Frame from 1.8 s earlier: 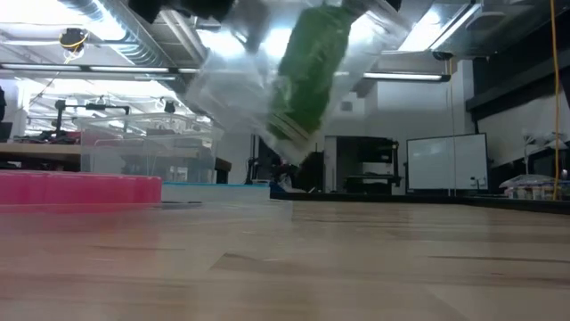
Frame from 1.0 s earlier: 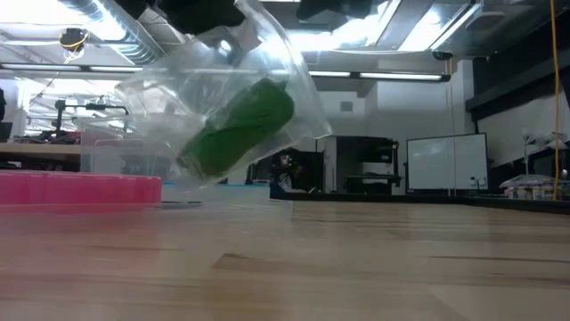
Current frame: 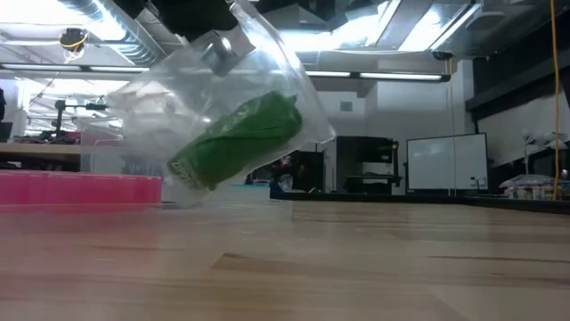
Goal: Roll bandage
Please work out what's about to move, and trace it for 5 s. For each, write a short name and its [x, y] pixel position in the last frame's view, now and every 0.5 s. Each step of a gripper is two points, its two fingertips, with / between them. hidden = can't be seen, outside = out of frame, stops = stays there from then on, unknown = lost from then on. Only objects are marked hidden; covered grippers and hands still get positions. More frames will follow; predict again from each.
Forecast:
clear plastic bag: [218, 110] [219, 104] [220, 99] [222, 96] [225, 97] [228, 98] [228, 98] [225, 99] [223, 98] [223, 94] [231, 95]
green bandage roll: [236, 140] [235, 132] [234, 125] [235, 121] [240, 123] [245, 125] [245, 127] [239, 129] [235, 128] [233, 122] [243, 127]
robot's left gripper: [233, 28]/[233, 28] [233, 28]/[233, 28] [233, 18]/[233, 18] [228, 13]/[228, 13] [228, 13]/[228, 13] [226, 15]/[226, 15] [225, 17]/[225, 17] [225, 17]/[225, 17] [232, 13]/[226, 4] [236, 9]/[231, 2] [236, 10]/[236, 10]
robot's right gripper: outside/[257, 12] [241, 5]/[250, 25] [243, 10]/[248, 21] [242, 9]/[245, 18] outside/[240, 16] outside/[231, 4] outside/[235, 5] [239, 4]/[241, 9] [235, 0]/[237, 5] outside outside

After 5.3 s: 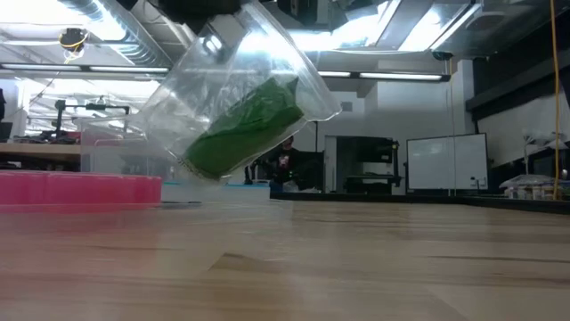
clear plastic bag: [233, 97] [229, 97] [219, 96] [179, 82] [174, 79] [179, 79] [181, 76] [184, 73] stops
green bandage roll: [244, 128] [237, 131] [222, 135] [171, 116] [165, 113] [171, 113] [175, 108] [178, 103] [182, 99] stops
robot's left gripper: [236, 12]/[236, 12] [231, 16]/[231, 16] [229, 13]/[229, 13] outside outside outside [233, 10]/[233, 10] [233, 19]/[233, 19] [231, 5]/[231, 5] stops
robot's right gripper: outside/[235, 1] outside outside outside outside outside outside outside/[236, 15] [232, 7]/[238, 22] [230, 4]/[237, 18] [231, 5]/[235, 15]

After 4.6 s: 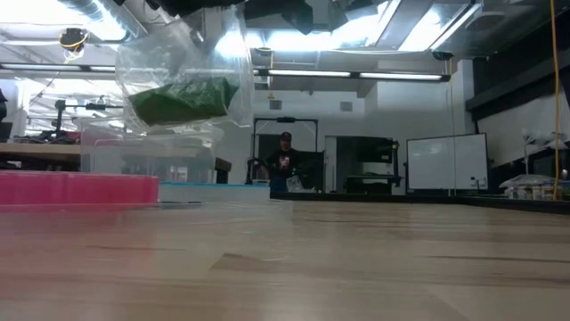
clear plastic bag: [187, 72] [188, 72] [186, 68] [185, 66] stops
green bandage roll: [183, 102] [183, 102] [181, 98] [181, 95] [177, 89] [177, 88] [176, 89] [178, 92] [176, 90] [178, 90] [176, 94]
robot's left gripper: [229, 6]/[229, 6] [229, 6]/[229, 6] outside outside outside outside outside outside outside outside [209, 8]/[209, 8]
robot's right gripper: [230, 4]/[237, 18] [232, 7]/[234, 13] [232, 3]/[233, 7] [231, 2]/[233, 6] outside outside outside outside outside outside outside/[217, 5]

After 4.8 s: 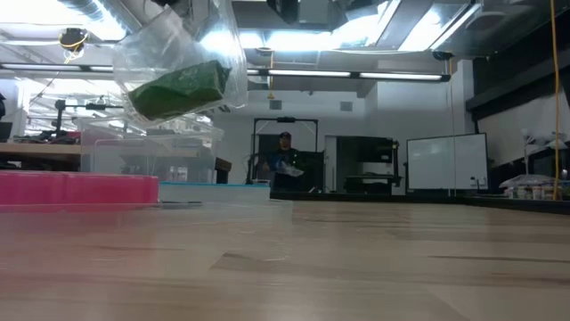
clear plastic bag: [183, 62] [178, 69] [172, 76] [168, 79] [171, 77] [173, 76] [173, 74] [191, 80] [206, 85] [195, 81] [185, 77]
green bandage roll: [179, 91] [172, 99] [166, 107] [162, 111] [166, 108] [169, 106] [167, 104] [188, 111] [205, 117] [192, 111] [180, 105]
robot's left gripper: outside [199, 24]/[199, 24] [203, 21]/[203, 21] [207, 16]/[207, 16] [211, 11]/[211, 11] [212, 10]/[212, 10] [213, 9]/[213, 9] outside outside [223, 8]/outside outside
robot's right gripper: outside outside/[219, 19] outside/[216, 17] [211, 4]/[215, 14] [211, 5]/[215, 13] [217, 12]/[219, 16] [218, 11]/[219, 14] [223, 14]/[224, 17] [221, 10]/[222, 13] outside outside

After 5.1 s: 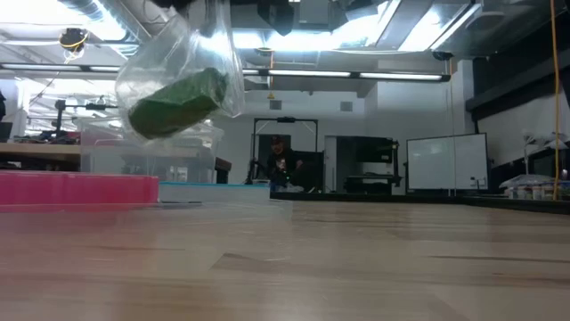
clear plastic bag: [183, 77] [181, 79] [180, 82] [180, 82] [166, 75] [165, 73] [169, 74] [191, 77] [171, 73] [168, 71] [166, 68]
green bandage roll: [177, 104] [177, 108] [177, 112] [177, 112] [159, 106] [157, 106] [160, 108] [190, 112] [168, 108] [163, 106] [162, 102]
robot's left gripper: outside outside [203, 7]/[203, 7] [203, 7]/[203, 7] [207, 4]/[207, 4] [208, 4]/[208, 4] [215, 12]/outside [224, 12]/outside [214, 9]/[213, 7] [207, 9]/[206, 7] [205, 8]/[204, 7]
robot's right gripper: outside outside outside/[211, 6] outside/[210, 3] outside outside [212, 0]/[212, 0] outside outside outside outside

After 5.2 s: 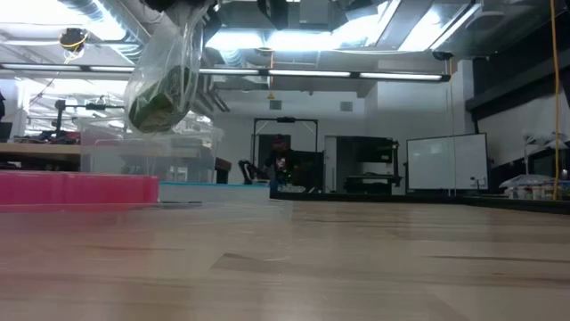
clear plastic bag: [166, 67] [166, 47] [166, 27] [178, 25] [199, 34] [220, 43] [224, 45] [219, 44] [216, 41] [215, 35] [217, 28]
green bandage roll: [161, 100] [162, 73] [163, 46] [177, 41] [199, 50] [222, 60] [225, 62] [220, 59] [216, 57] [216, 51] [219, 45]
robot's left gripper: [206, 11]/[203, 6] [200, 18]/[197, 13] [199, 9]/[194, 3] [207, 6]/[202, 0] outside outside outside outside outside outside outside

